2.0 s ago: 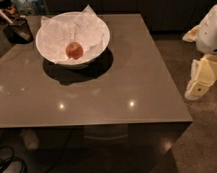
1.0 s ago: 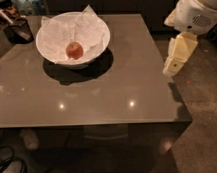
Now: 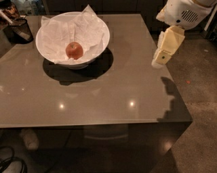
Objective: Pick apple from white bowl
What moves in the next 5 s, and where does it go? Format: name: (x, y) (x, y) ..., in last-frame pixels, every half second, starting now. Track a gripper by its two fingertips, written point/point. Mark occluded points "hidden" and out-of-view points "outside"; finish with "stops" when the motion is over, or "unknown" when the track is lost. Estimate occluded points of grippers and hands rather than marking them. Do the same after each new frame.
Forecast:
robot gripper: (156, 66)/(157, 18) (146, 58)/(150, 16) (137, 50)/(142, 15) (132, 47)/(137, 13) (133, 48)/(138, 6) (125, 44)/(133, 2) (116, 39)/(125, 0) (109, 33)/(115, 1) (104, 27)/(106, 5) (101, 28)/(102, 6) (97, 30)/(98, 7)

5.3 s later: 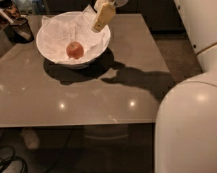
robot gripper: (95, 31)/(96, 8) (90, 32)/(91, 10) (85, 32)/(85, 11) (84, 35)/(85, 13) (83, 38)/(84, 16) (81, 41)/(83, 19) (78, 43)/(80, 22) (73, 45)/(76, 23) (67, 46)/(70, 25) (68, 48)/(72, 27) (69, 50)/(73, 29)

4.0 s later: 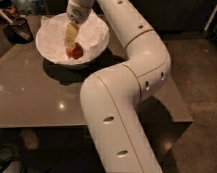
red apple: (74, 51) (74, 51) (74, 51) (74, 51) (74, 51) (74, 51) (74, 51) (74, 51) (74, 51) (76, 48) (80, 40)
robot gripper: (67, 46)/(70, 25) (68, 48)/(72, 27) (69, 50)/(73, 29) (70, 53)/(75, 31) (70, 55)/(75, 33) (70, 56)/(74, 35) (70, 58)/(74, 38) (71, 59)/(75, 42) (71, 58)/(75, 45) (72, 55)/(76, 43) (76, 47)/(79, 36)

